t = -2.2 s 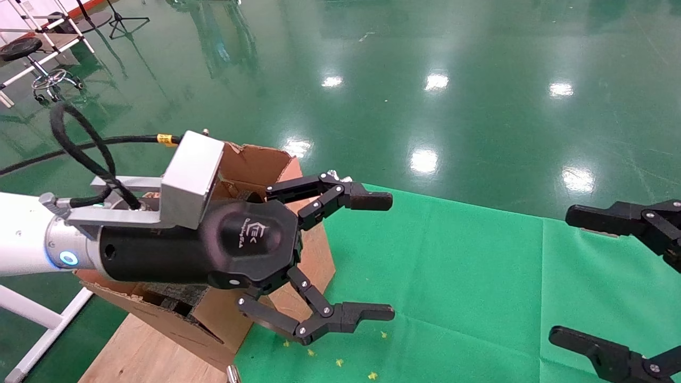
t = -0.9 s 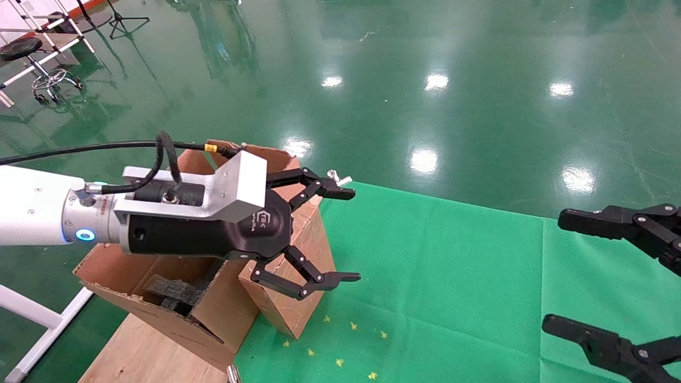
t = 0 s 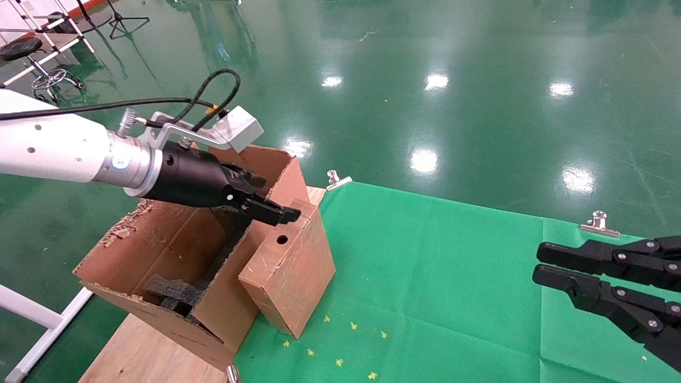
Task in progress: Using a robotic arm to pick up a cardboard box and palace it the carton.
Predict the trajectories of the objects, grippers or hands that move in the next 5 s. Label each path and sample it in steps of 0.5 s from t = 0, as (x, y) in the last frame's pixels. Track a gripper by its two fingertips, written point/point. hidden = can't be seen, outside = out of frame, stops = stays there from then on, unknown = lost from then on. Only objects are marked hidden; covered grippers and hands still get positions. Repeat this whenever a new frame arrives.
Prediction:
small brown cardboard box: (287, 269) (287, 269) (287, 269) (287, 269) (285, 269) (256, 204) (209, 97) (146, 185) (161, 210) (172, 233) (177, 244)
robot's left gripper: (300, 216)/(277, 186) (304, 242)/(280, 214) (303, 252)/(280, 223) (303, 251)/(281, 224) (302, 247)/(285, 227) (290, 197)/(281, 187) (207, 88)/(199, 81) (157, 149)/(150, 142) (162, 180)/(154, 176) (170, 207)/(163, 203) (178, 228)/(171, 224)
robot's right gripper: (641, 312)/(644, 281) (640, 300)/(641, 292) (640, 298)/(641, 293) (640, 303)/(642, 289) (644, 325)/(650, 272) (661, 356)/(669, 256) (673, 372)/(680, 250) stops

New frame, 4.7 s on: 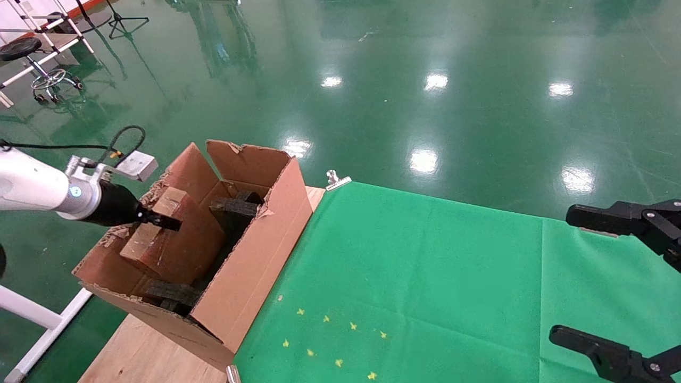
small brown cardboard box: (174, 240) (178, 247) (180, 248) (193, 257) (209, 269) stops
robot's left gripper: (174, 217)/(166, 213) (181, 232)/(174, 228) (183, 234)/(175, 229) (187, 229)/(171, 220) (201, 179)/(177, 164) (207, 164)/(181, 144) (245, 162)/(222, 139) (295, 169)/(276, 139) (343, 197)/(328, 152) (381, 269)/(377, 192) (389, 319)/(391, 218)

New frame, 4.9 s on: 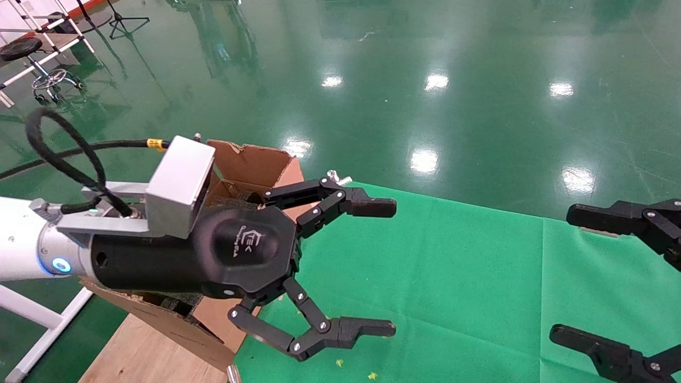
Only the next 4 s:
robot's left gripper: (389, 319)/(391, 218) (388, 308)/(389, 213) (388, 304)/(388, 210) stops

